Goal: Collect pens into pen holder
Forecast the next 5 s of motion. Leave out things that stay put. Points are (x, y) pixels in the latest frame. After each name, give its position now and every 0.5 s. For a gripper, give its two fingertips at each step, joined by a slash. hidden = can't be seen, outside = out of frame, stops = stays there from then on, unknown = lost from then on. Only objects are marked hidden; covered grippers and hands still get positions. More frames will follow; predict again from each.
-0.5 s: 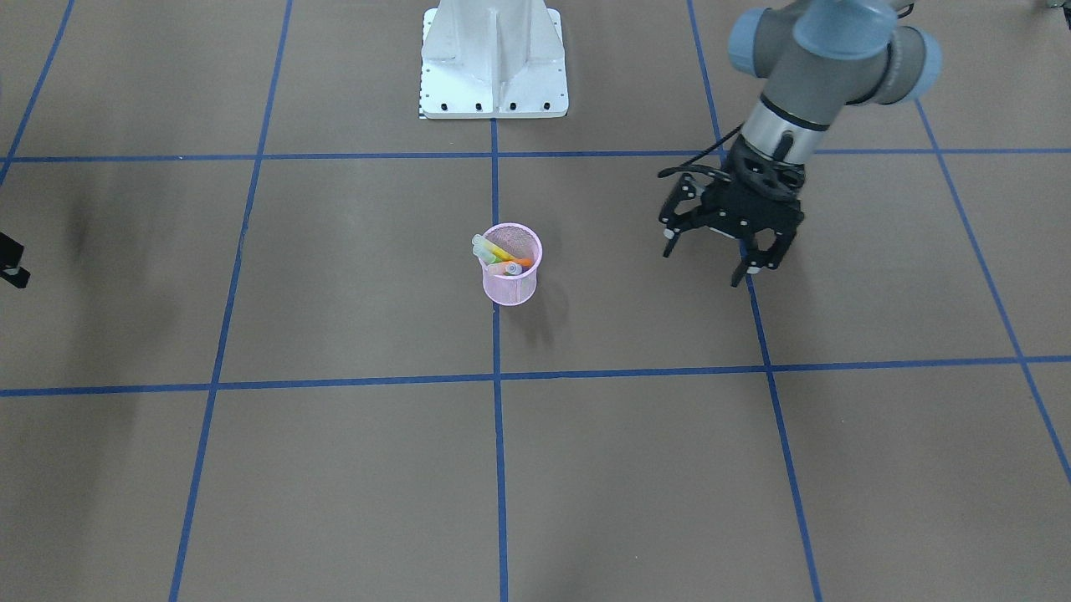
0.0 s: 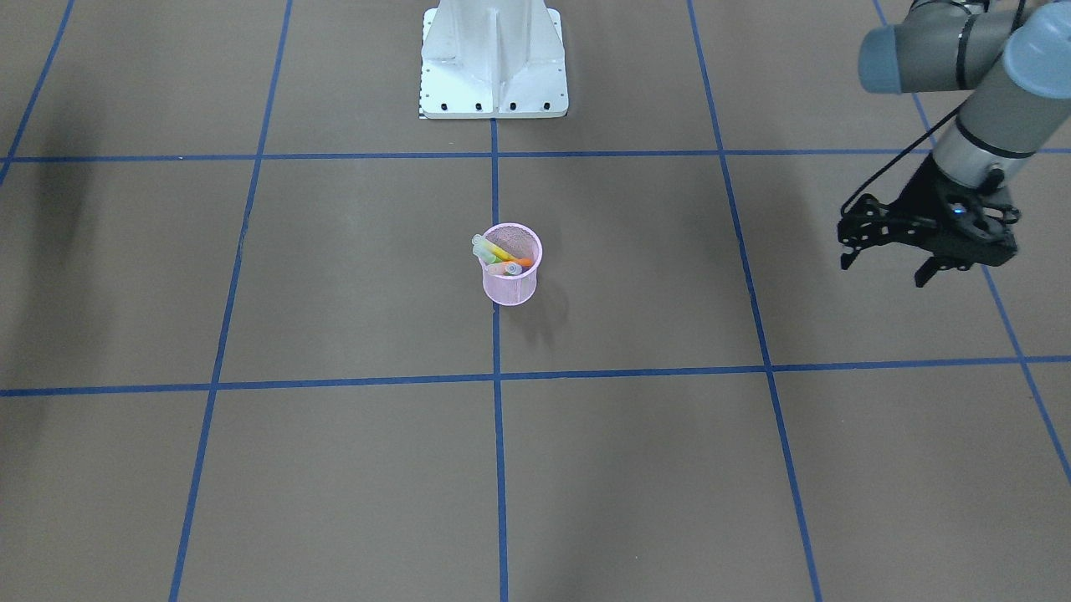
robot's left gripper: (916, 283)/(847, 266) (1051, 264)/(978, 256) (1065, 227)/(1009, 218) outside/(1016, 221) outside/(1030, 231) outside/(1046, 235) outside/(1050, 234) outside/(1050, 222) outside/(1049, 218) outside/(1041, 215) outside/(1027, 209)

